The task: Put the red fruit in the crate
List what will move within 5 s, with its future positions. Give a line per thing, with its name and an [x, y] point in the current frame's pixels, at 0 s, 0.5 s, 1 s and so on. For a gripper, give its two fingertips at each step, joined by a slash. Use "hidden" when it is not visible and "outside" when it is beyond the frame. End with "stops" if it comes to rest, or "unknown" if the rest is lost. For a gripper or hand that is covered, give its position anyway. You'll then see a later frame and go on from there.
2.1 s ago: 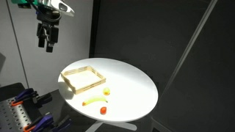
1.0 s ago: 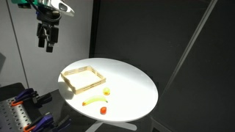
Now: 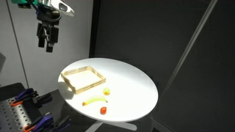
gripper: [48, 52]/[41, 48] [48, 52]/[41, 48] [61, 50]/[53, 46] [77, 50]/[70, 45] [88, 57]/[82, 52] [94, 68]/[88, 61] [99, 77]/[93, 70] [103, 84]/[96, 76] [103, 84]/[96, 76] [104, 87]/[97, 79] [106, 93]/[99, 85]

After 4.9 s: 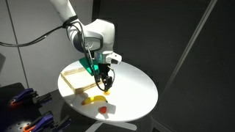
gripper: [106, 91]/[98, 83] [106, 99]/[99, 89] [109, 106]/[102, 95] [110, 112]/[103, 102] [108, 116]/[101, 106] [108, 114]/[101, 104] [107, 113]/[100, 104] [108, 115]/[101, 106] [109, 117]/[102, 108] [107, 117]/[103, 112] [110, 116]/[106, 111]

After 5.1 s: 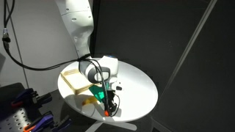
red fruit: [107, 113] [107, 104] [103, 95] [98, 90] [91, 86] [89, 83] [86, 80] [85, 80] [85, 80] [85, 79] [84, 76]
gripper: [110, 115]/[106, 111] [109, 107]/[106, 102] [105, 97]/[102, 93] [100, 92]/[97, 88] [94, 88]/[90, 85] [90, 84]/[86, 81] [87, 82]/[84, 79] [87, 82]/[84, 79] [87, 82]/[83, 79] [86, 81]/[83, 78] [86, 77]/[83, 75]

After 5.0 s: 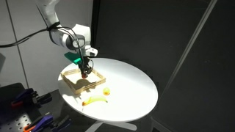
red fruit: [84, 76] [81, 73] [79, 72] [78, 76] [79, 79] [82, 85] [83, 85] [81, 85] [78, 85] [82, 85] [79, 84]
gripper: [86, 77]/[83, 75] [83, 74]/[80, 71] [81, 73]/[77, 71] [80, 78]/[77, 75] [81, 81]/[78, 78] [83, 81]/[77, 78] [84, 79]/[77, 75] [84, 72]/[77, 67] [82, 66]/[75, 62] [77, 64]/[69, 59] [73, 59]/[64, 54]

